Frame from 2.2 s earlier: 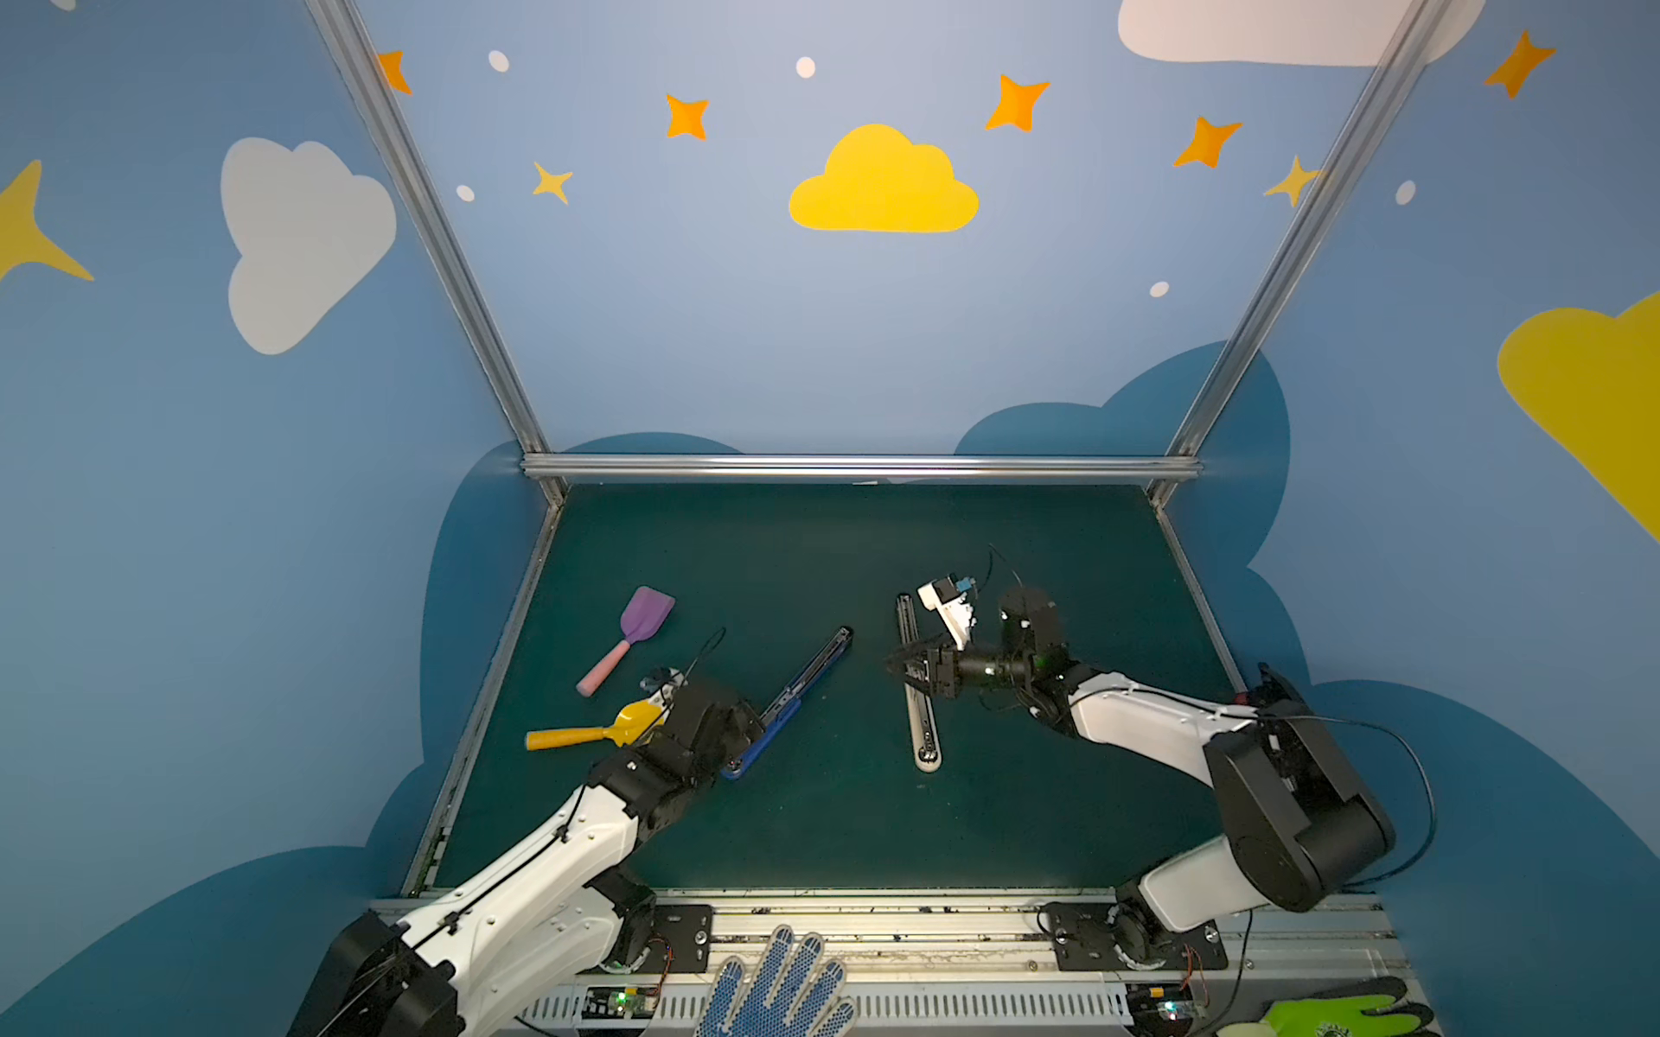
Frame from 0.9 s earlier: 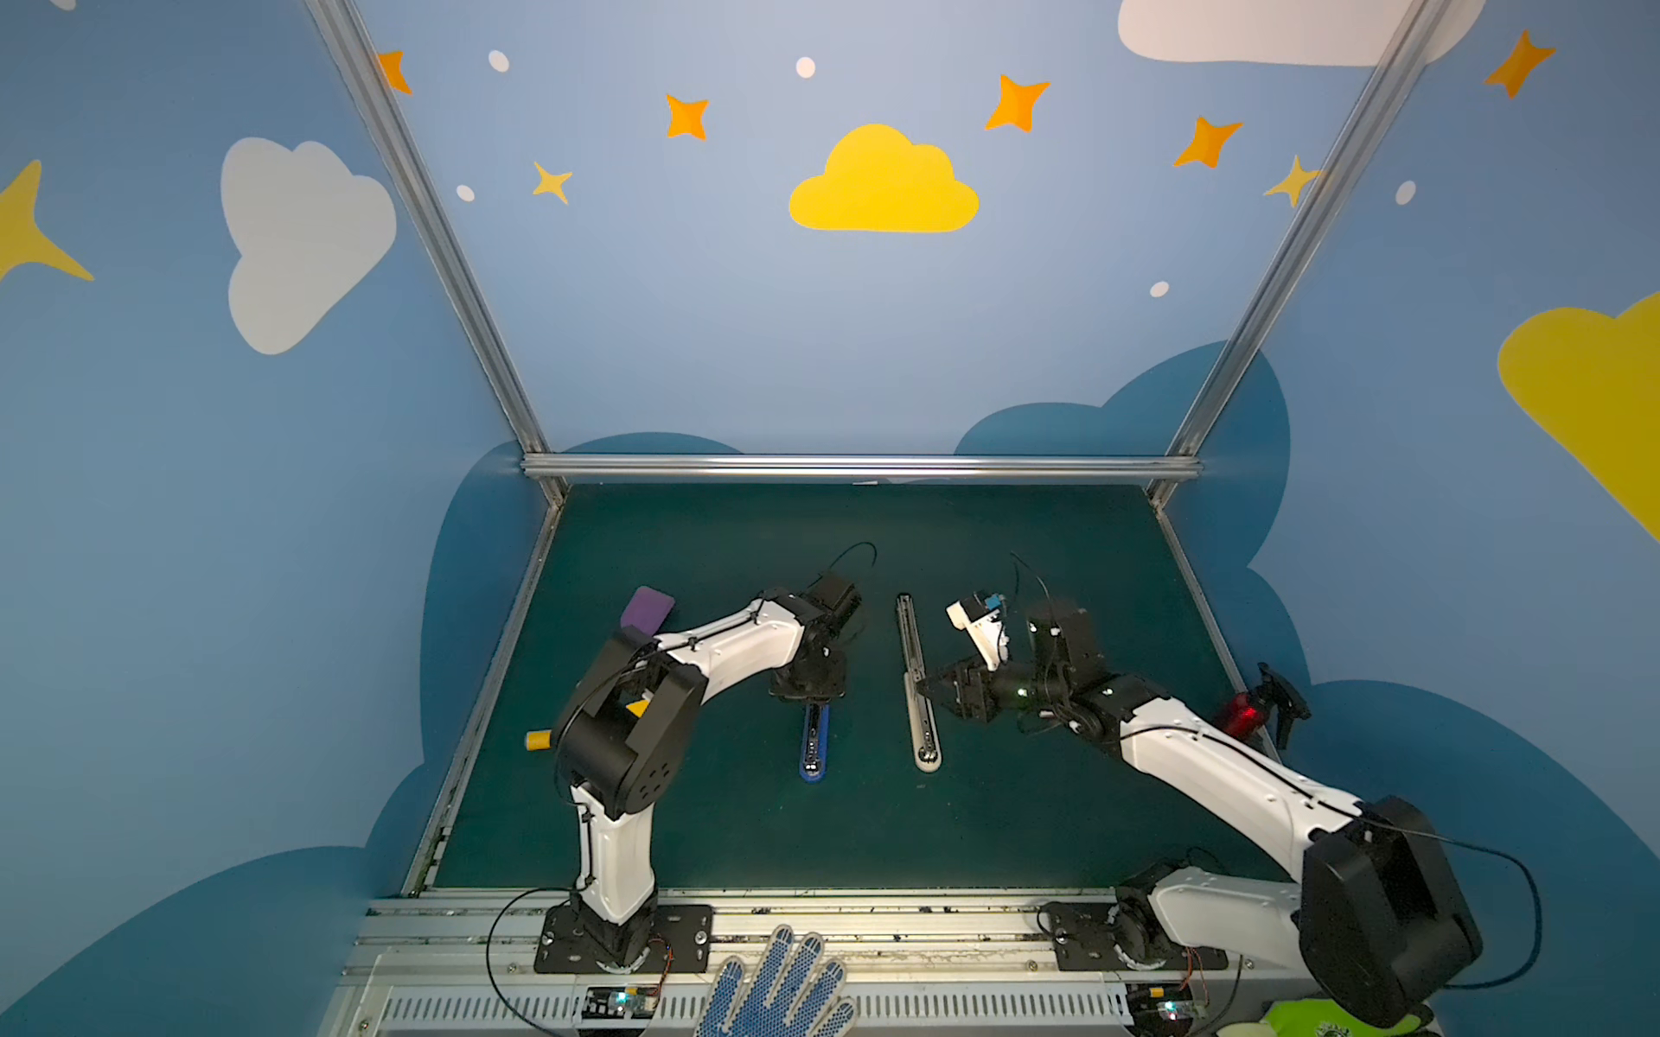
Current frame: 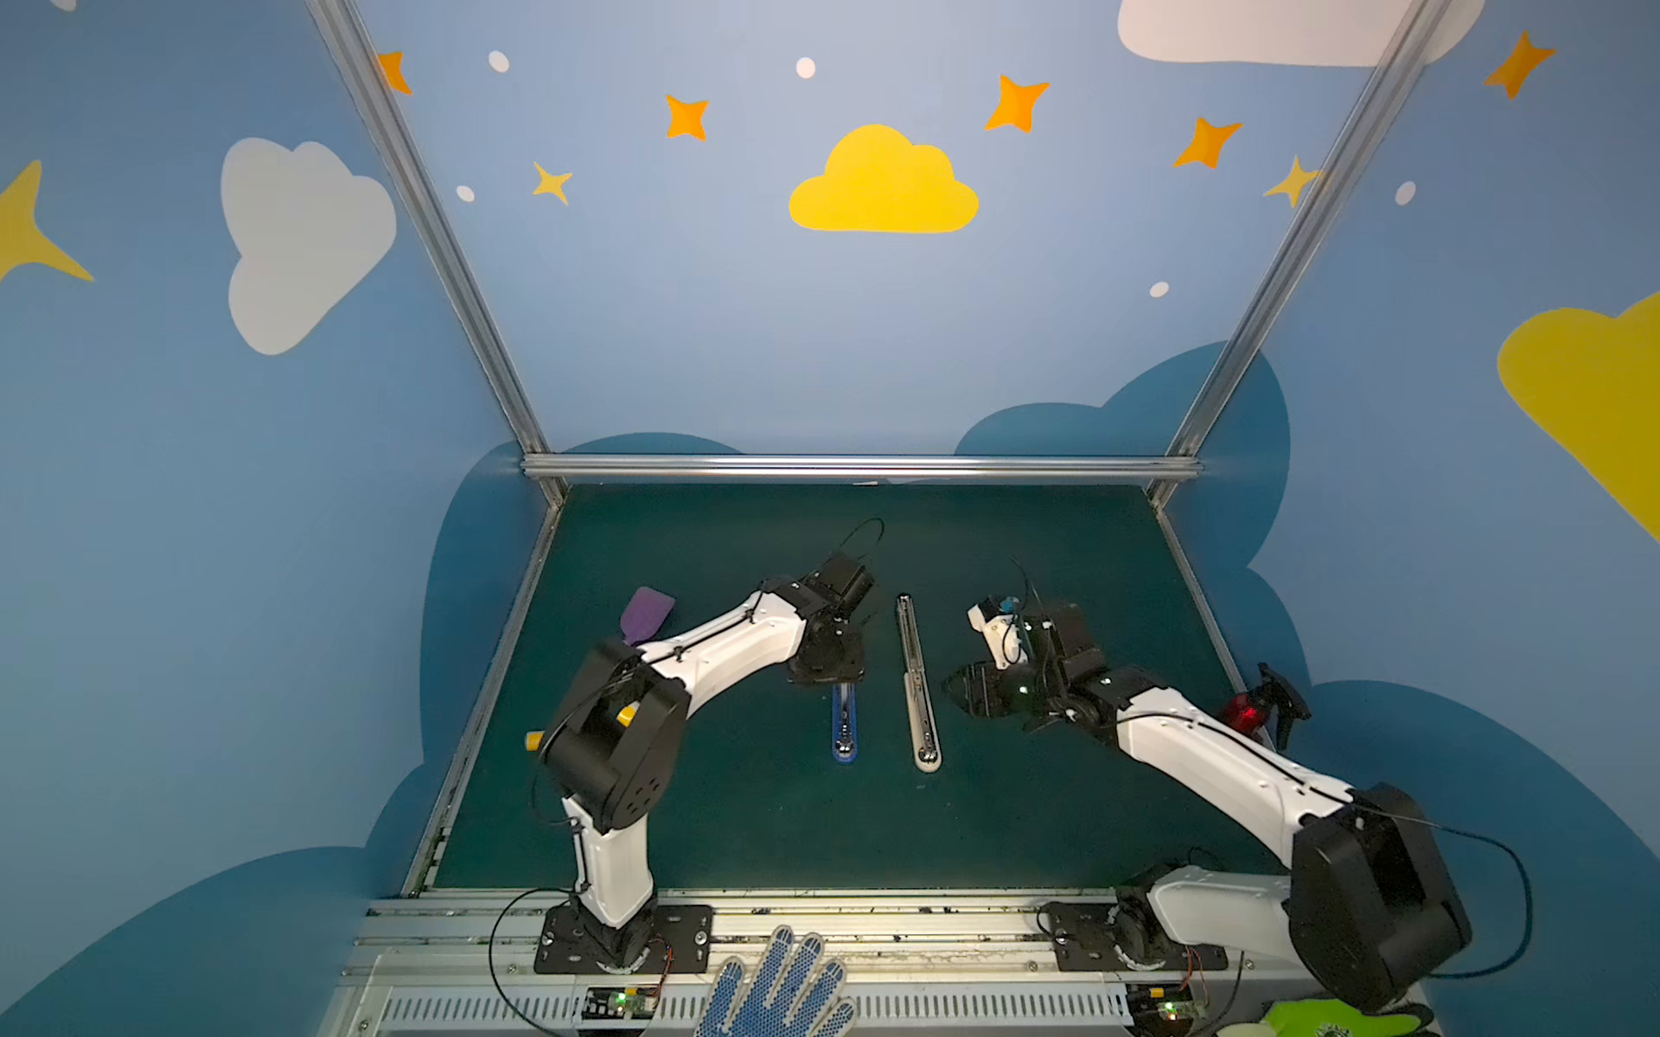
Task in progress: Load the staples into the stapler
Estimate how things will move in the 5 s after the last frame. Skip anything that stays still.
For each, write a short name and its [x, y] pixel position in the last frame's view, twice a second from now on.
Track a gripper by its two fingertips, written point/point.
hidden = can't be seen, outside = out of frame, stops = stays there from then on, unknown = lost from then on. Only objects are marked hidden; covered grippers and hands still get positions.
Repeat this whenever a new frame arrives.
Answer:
left gripper: [856, 682]/[833, 682] [804, 710]/[788, 700] [804, 708]/[788, 700] [820, 704]/[807, 695] [840, 699]/[831, 689] [848, 697]/[840, 687] [875, 684]/[866, 674] [916, 675]/[907, 664] [970, 677]/[965, 666] [1001, 700]/[1014, 687] [1006, 716]/[1017, 697]
right gripper: [942, 684]/[944, 692] [916, 692]/[921, 703] [900, 695]/[916, 705] [955, 676]/[972, 692] [1008, 656]/[1034, 679] [1010, 650]/[1047, 678] [1013, 655]/[1050, 684] [1027, 667]/[1059, 696] [1045, 687]/[1069, 718] [1063, 692]/[1084, 723] [1063, 692]/[1084, 723]

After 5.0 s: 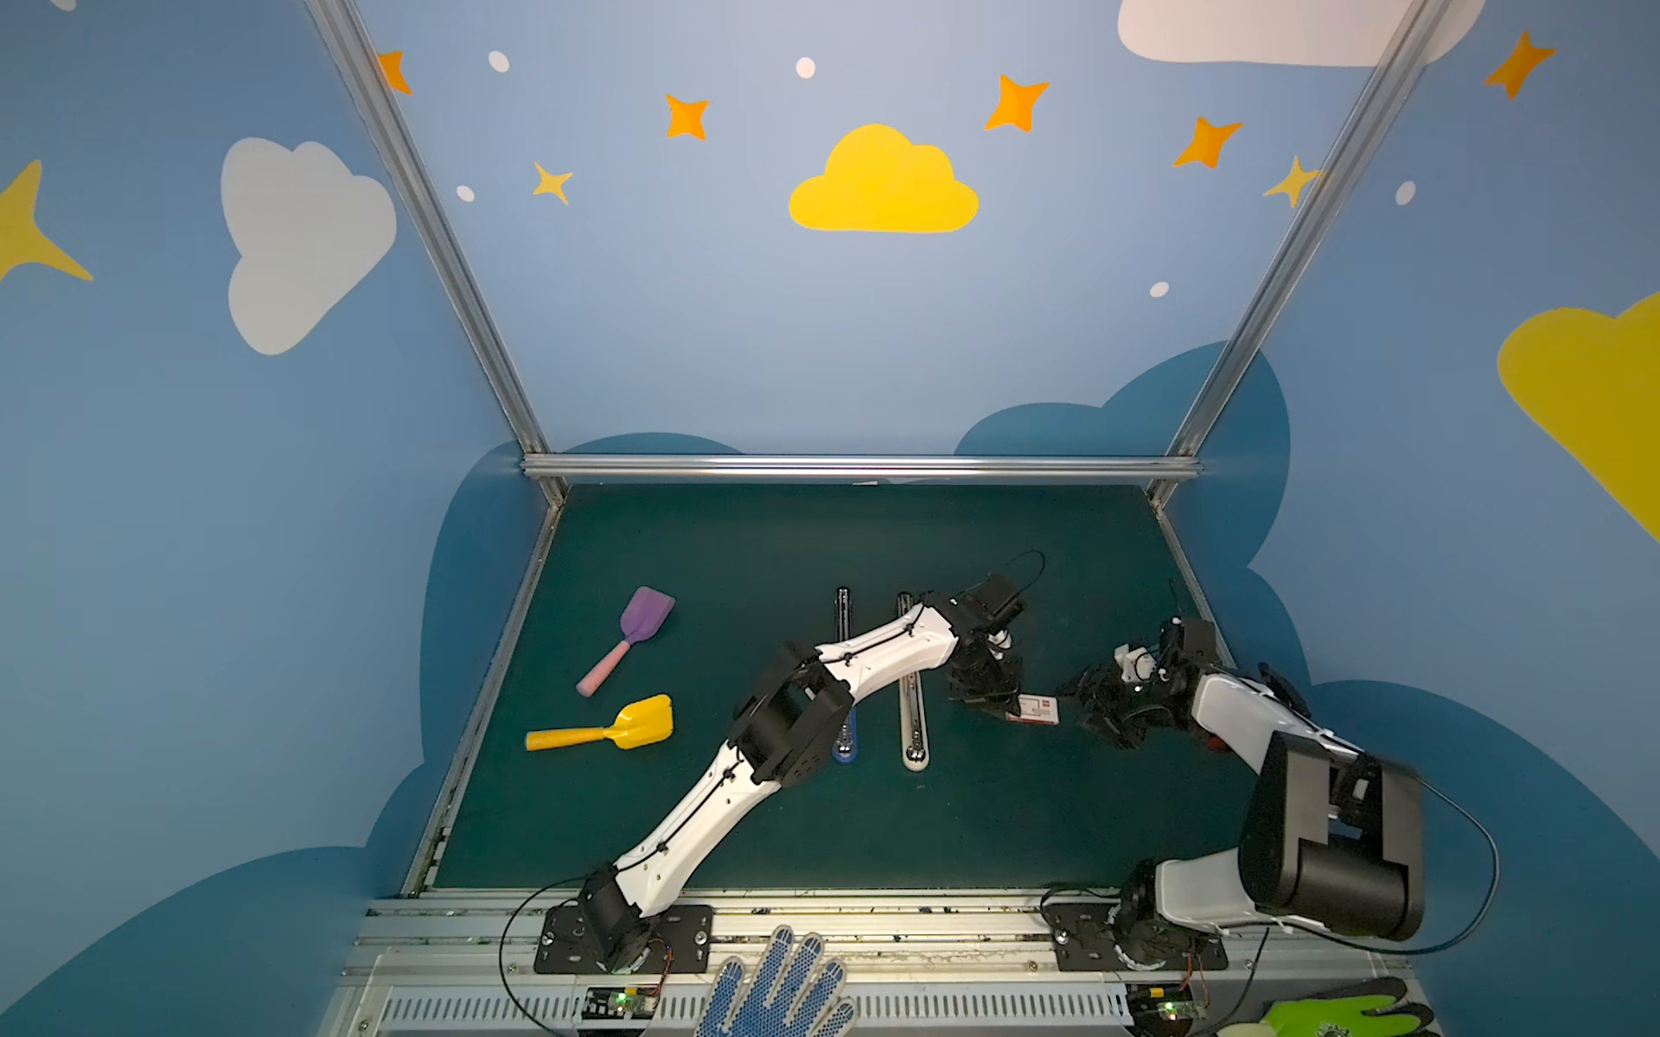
red and white staple box: [1032, 708] [1034, 711] [1032, 713] [1032, 713] [1032, 713] [1037, 716] [1006, 709] stops
left gripper: [1006, 716]/[1017, 697] [993, 710]/[1006, 693] [968, 697]/[979, 684] [992, 697]/[1007, 684] [999, 708]/[1012, 692] [1006, 708]/[1017, 692] [978, 706]/[988, 688] stops
right gripper: [1063, 692]/[1084, 723] [1057, 693]/[1078, 724] [1042, 695]/[1061, 726] [1049, 697]/[1064, 725] [1056, 697]/[1069, 723] [1056, 700]/[1069, 726] [1047, 698]/[1056, 722] [1033, 700]/[1038, 719] stops

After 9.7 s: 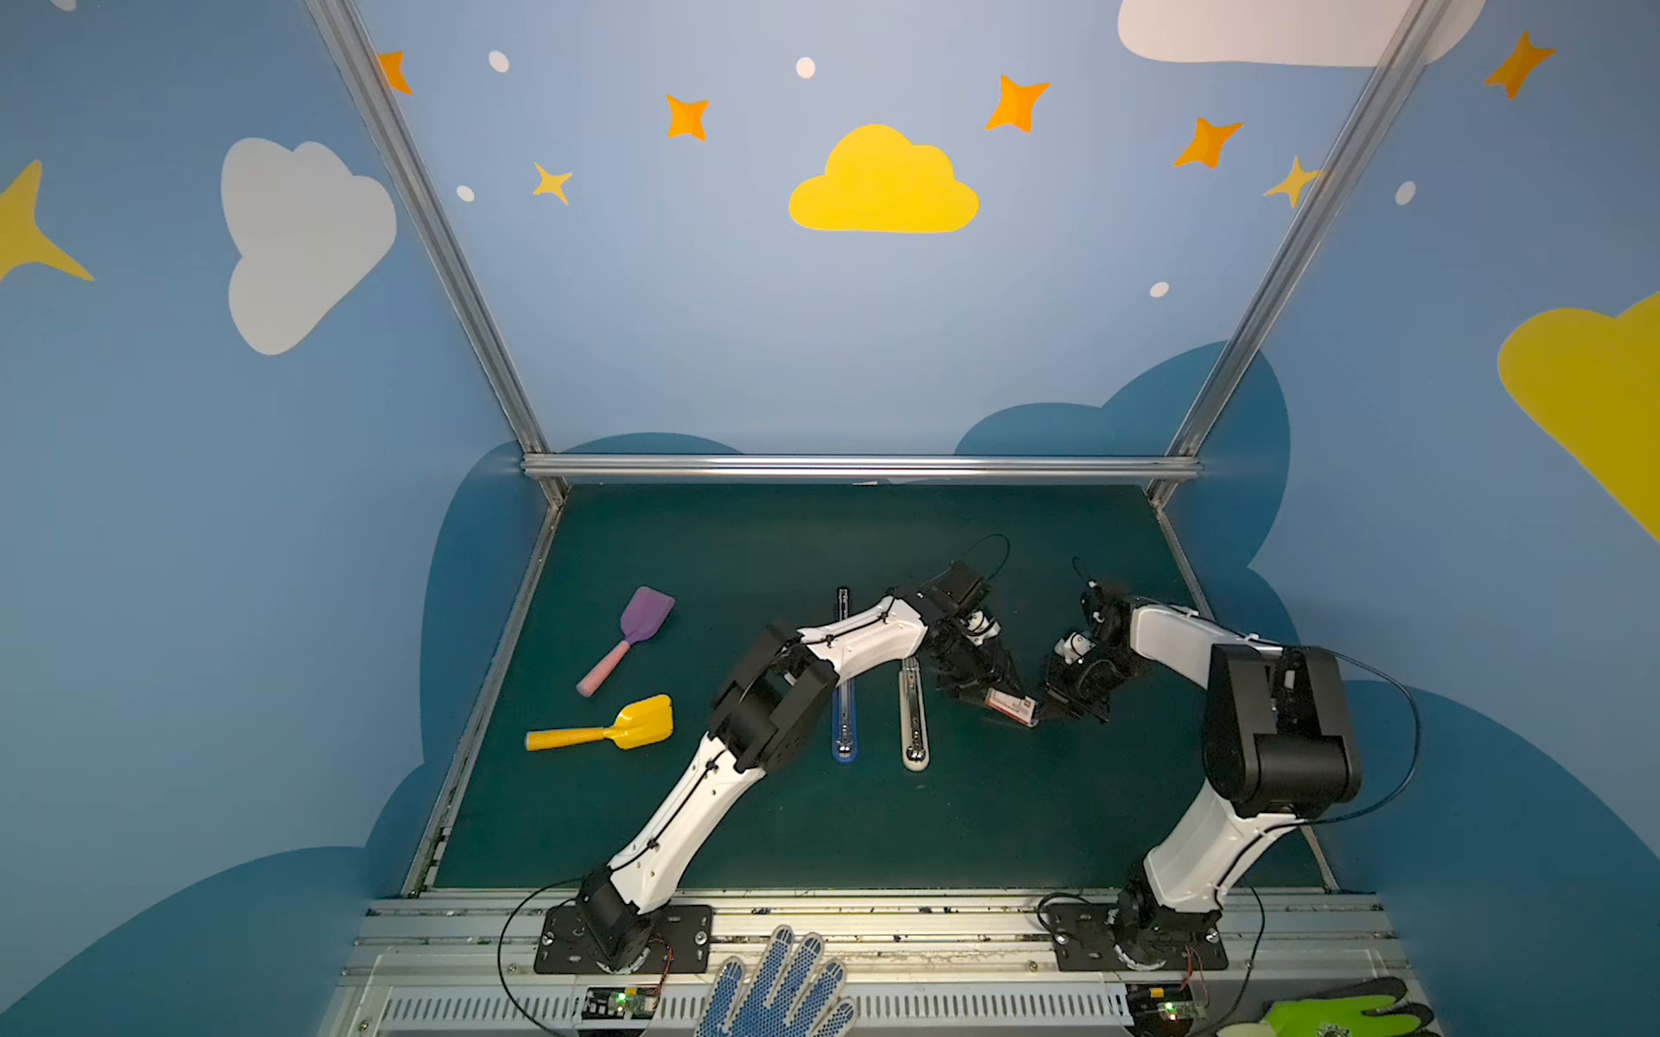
left gripper: [991, 708]/[1014, 687] [996, 708]/[1006, 687] [993, 705]/[1001, 690] [992, 704]/[1000, 690] [991, 703]/[999, 690] [990, 691]/[998, 679] [989, 677]/[997, 666] [981, 686]/[993, 674] [971, 710]/[985, 688] stops
right gripper: [1040, 697]/[1045, 713] [1040, 697]/[1045, 713] [1040, 697]/[1045, 713] [1041, 697]/[1046, 713] [1042, 697]/[1048, 713] [1044, 699]/[1049, 714] [1045, 701]/[1050, 715] [1040, 696]/[1047, 709] [1017, 694]/[1025, 707] [1002, 695]/[1010, 708] [1003, 695]/[1011, 708]

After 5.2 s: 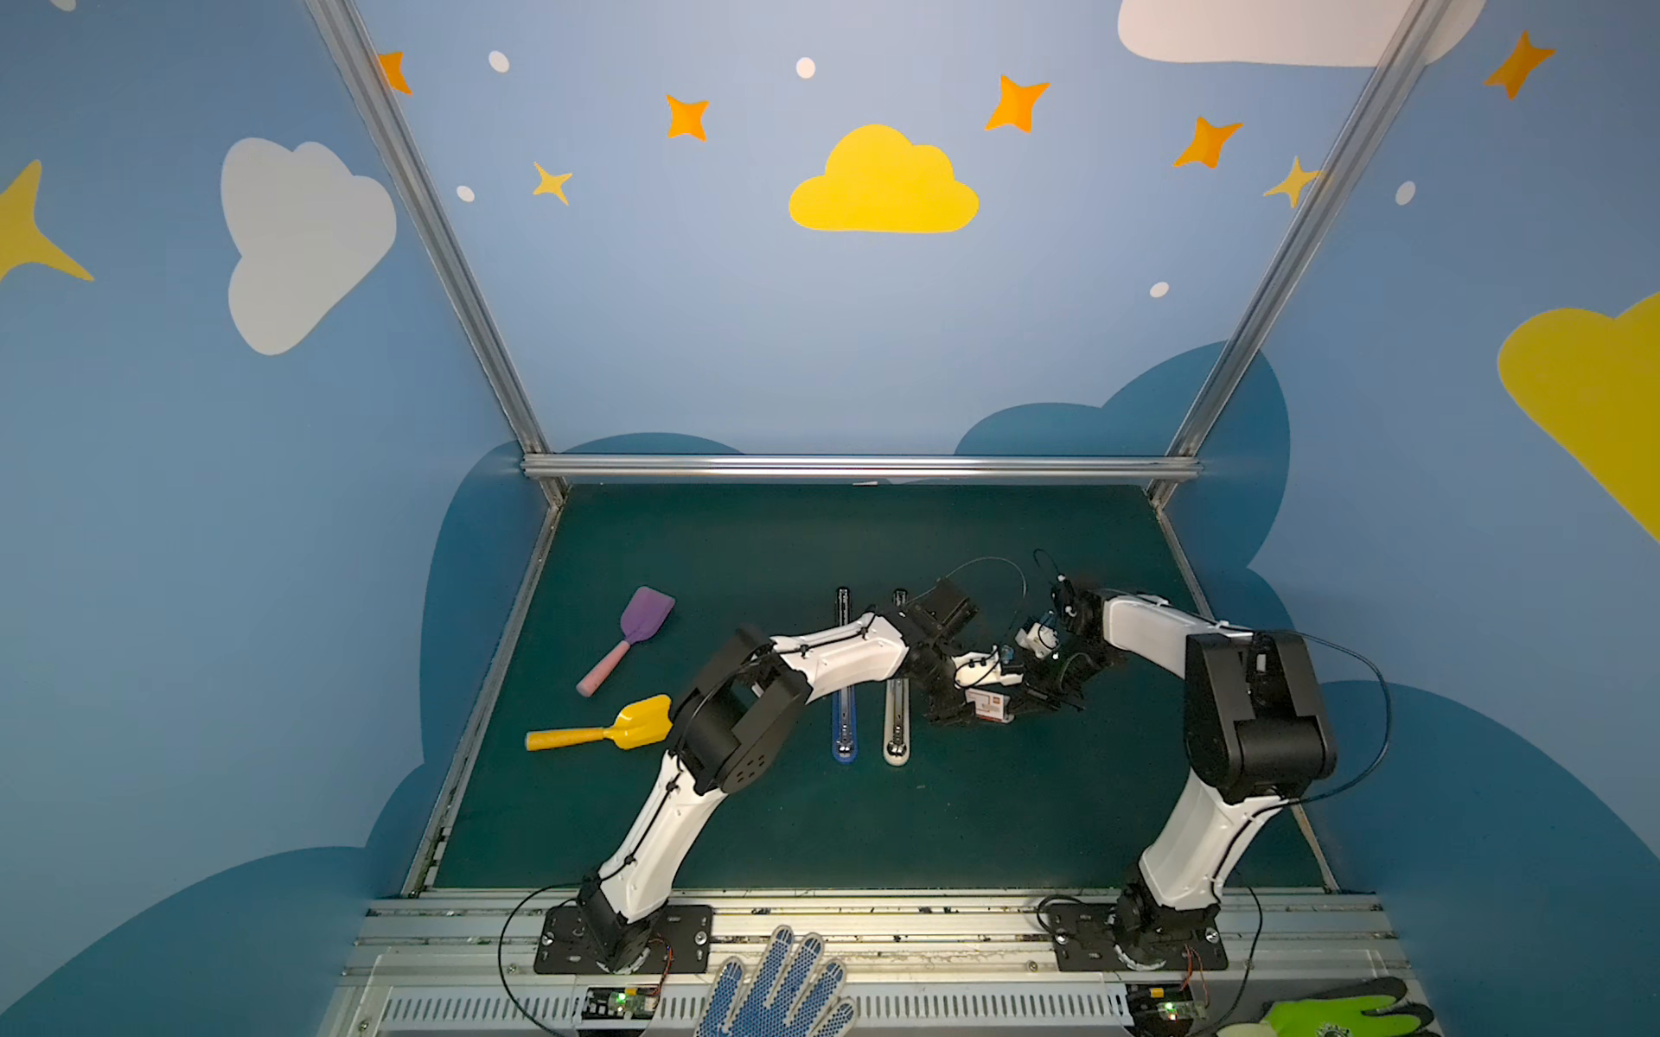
left gripper: [967, 721]/[983, 692] [960, 723]/[975, 695] [957, 718]/[973, 690] [957, 718]/[973, 690] [962, 723]/[978, 695] [965, 723]/[980, 695] [965, 723]/[980, 695] [965, 723]/[980, 695] [960, 719]/[979, 694] [955, 713]/[978, 692] [901, 698]/[913, 668]
right gripper: [1004, 695]/[1012, 708] [996, 697]/[1004, 710] [993, 695]/[1001, 708] [993, 695]/[1001, 708] [1001, 697]/[1006, 710] [1014, 705]/[1019, 718] [1024, 706]/[1029, 719] [1033, 708]/[1038, 720] [1041, 705]/[1047, 718] [1048, 703]/[1056, 716] [1020, 681]/[1025, 690]

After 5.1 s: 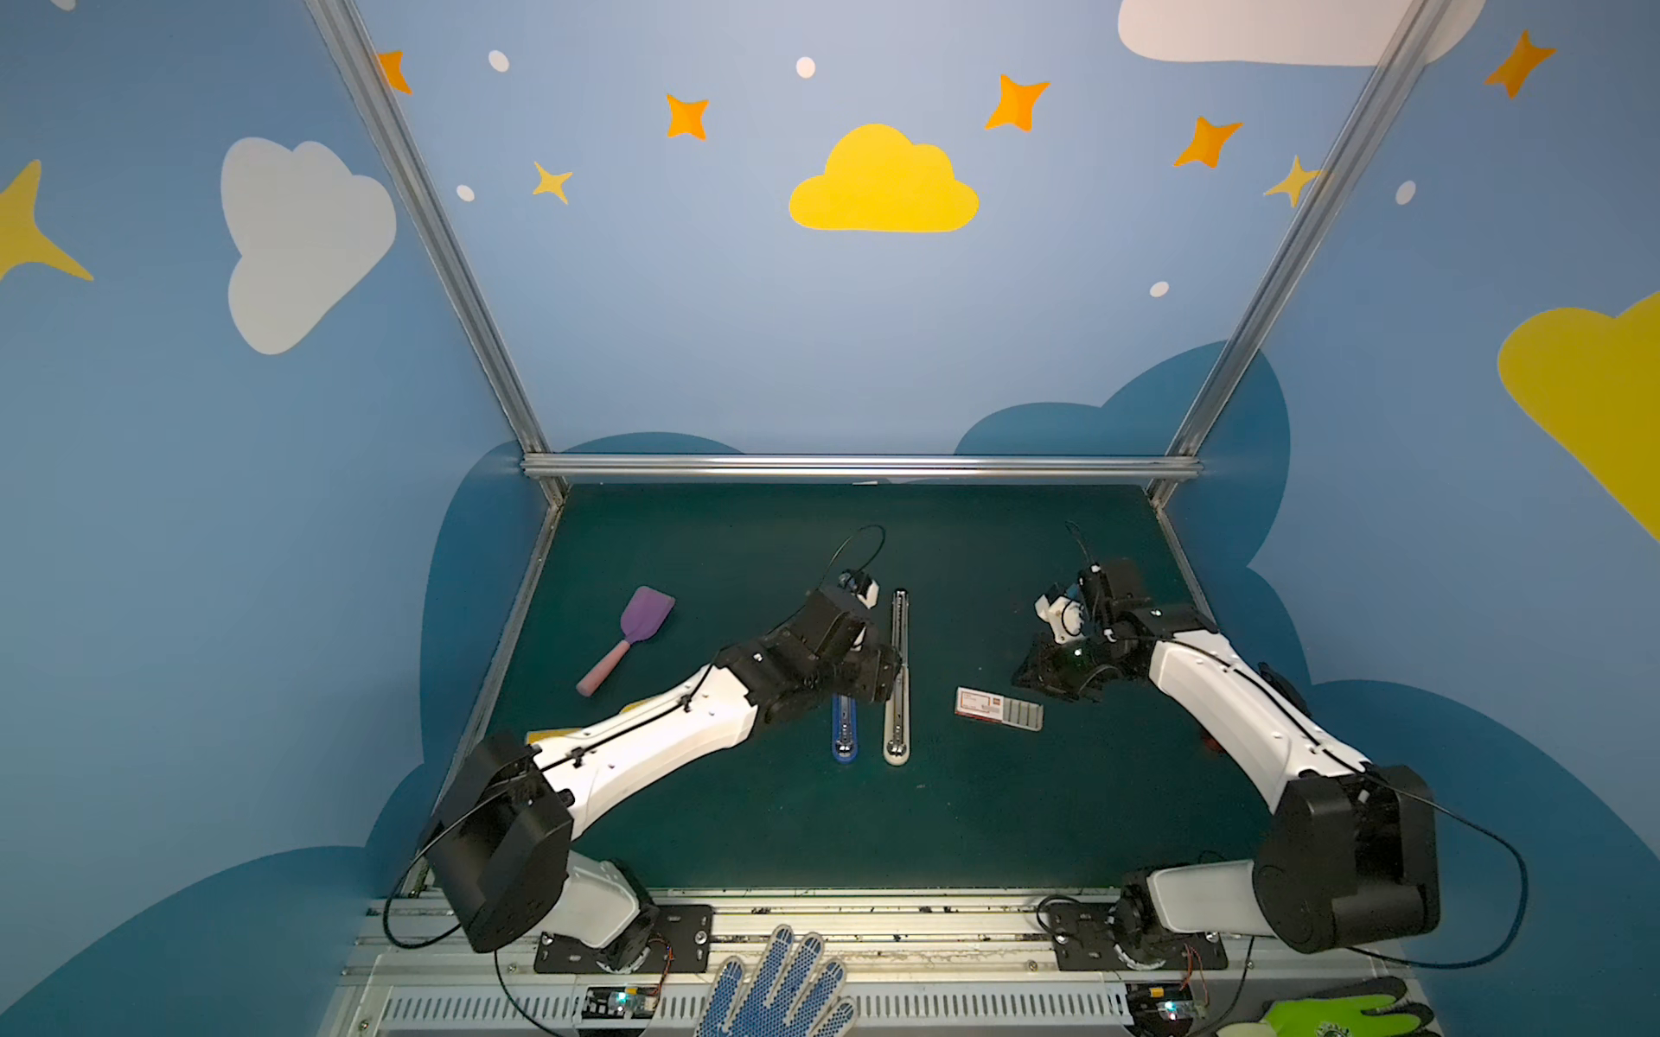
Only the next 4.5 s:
silver staple strip: [1035, 718] [1035, 718] [1035, 718] [1040, 718] [1040, 718] [1040, 716] [1027, 695] [1006, 664] [973, 647] [921, 652]
left gripper: [890, 695]/[900, 664] [887, 721]/[895, 692] [890, 723]/[900, 695] [892, 726]/[903, 697] [892, 726]/[903, 697] [892, 726]/[903, 697] [884, 702]/[892, 676] [871, 662]/[874, 641] [870, 637]/[870, 621] [886, 635]/[886, 624]
right gripper: [1014, 677]/[1019, 684] [1022, 710]/[1030, 721] [1030, 710]/[1037, 723] [1035, 713]/[1045, 726] [1032, 708]/[1043, 721] [1034, 708]/[1043, 719] [1024, 687]/[1030, 698] [1005, 658]/[1009, 668] [973, 642]/[976, 652] [923, 645]/[926, 655]

